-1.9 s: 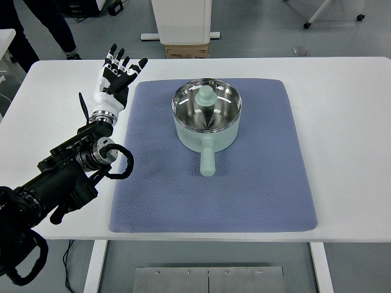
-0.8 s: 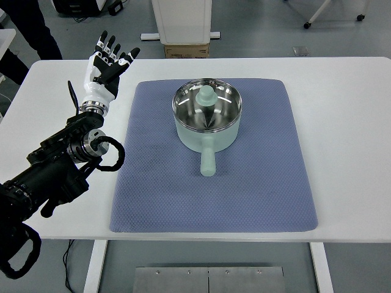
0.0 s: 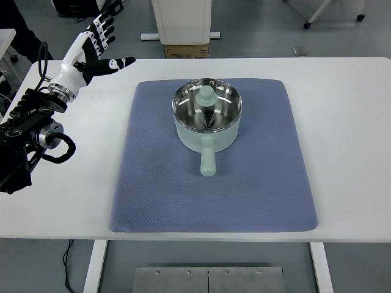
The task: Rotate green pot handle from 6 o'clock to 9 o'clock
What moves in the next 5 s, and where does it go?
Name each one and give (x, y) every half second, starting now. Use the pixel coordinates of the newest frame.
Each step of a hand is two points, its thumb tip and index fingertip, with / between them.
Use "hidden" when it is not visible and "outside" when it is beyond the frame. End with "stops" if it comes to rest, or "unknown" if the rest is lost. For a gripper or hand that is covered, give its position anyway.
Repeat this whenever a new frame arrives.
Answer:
black and white robot hand: (134, 59)/(109, 12) (146, 74)/(146, 20) (158, 90)/(182, 28) (168, 110)/(211, 52) (175, 137)/(228, 98) (183, 164)/(245, 144) (180, 176)/(243, 170) (177, 180)/(238, 182) (173, 181)/(234, 185) (172, 183)/(232, 188) (169, 181)/(229, 186)

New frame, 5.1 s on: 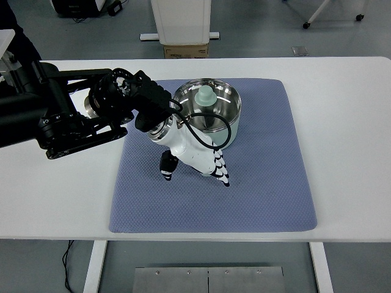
green pot with lid: (207, 119) (206, 119) (202, 119) (198, 119) (194, 116) (192, 114) stops
black and white robot hand: (169, 180)/(229, 186) (159, 182)/(219, 188) (147, 179)/(205, 185) (129, 171)/(187, 177) (109, 164)/(165, 167) (97, 155)/(153, 154) (94, 145)/(152, 141) (113, 126)/(170, 101) (129, 94)/(163, 57) (136, 58)/(138, 20) (134, 41)/(113, 9)

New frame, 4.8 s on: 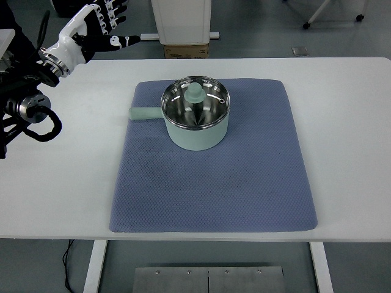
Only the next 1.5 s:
black and white robot hand: (139, 39)/(124, 0) (129, 43)/(101, 20) (129, 49)/(95, 35) (144, 60)/(112, 44)

